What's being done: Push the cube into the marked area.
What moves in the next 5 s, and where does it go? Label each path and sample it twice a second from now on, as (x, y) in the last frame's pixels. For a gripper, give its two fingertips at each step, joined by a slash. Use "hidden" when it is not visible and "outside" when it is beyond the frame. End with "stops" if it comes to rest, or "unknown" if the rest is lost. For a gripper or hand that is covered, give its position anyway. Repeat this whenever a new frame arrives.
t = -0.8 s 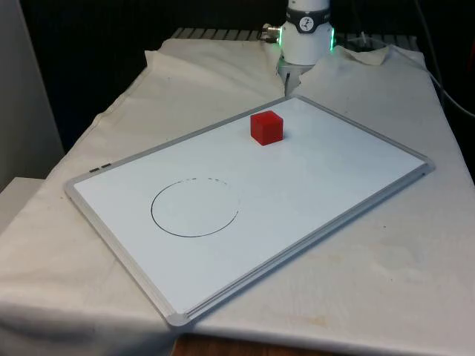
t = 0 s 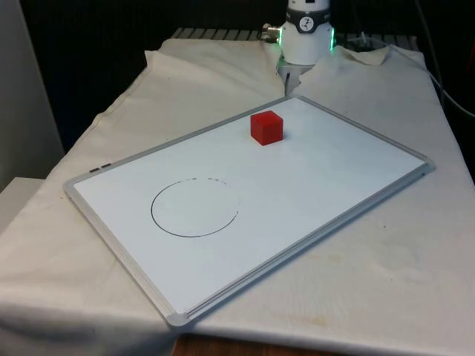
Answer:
red cube: (266, 128) (266, 128) (266, 128) (266, 128) (266, 128) (266, 129) (266, 130) (263, 137) (258, 145) (253, 153) (249, 162)
black robot gripper: outside (309, 20)/(312, 20) (303, 40)/(306, 40) (296, 59)/(300, 59) (289, 80)/(293, 80) (280, 101)/(284, 101) (272, 123)/(276, 123) (268, 134)/(272, 134) (265, 142)/(269, 142) (262, 150)/(266, 150) (261, 158)/(265, 159)

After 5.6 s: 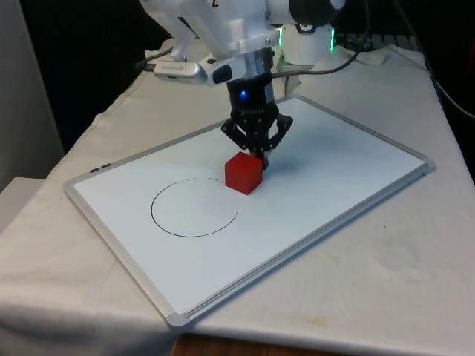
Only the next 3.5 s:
red cube: (243, 173) (238, 179) (225, 188) (212, 194) (198, 201) stops
black robot gripper: (261, 168)/(265, 169) (256, 179)/(260, 179) (244, 188)/(249, 189) (233, 195)/(237, 196) (219, 201)/(223, 202) (230, 182)/(234, 183) (241, 163)/(245, 164) (249, 148)/(254, 148)

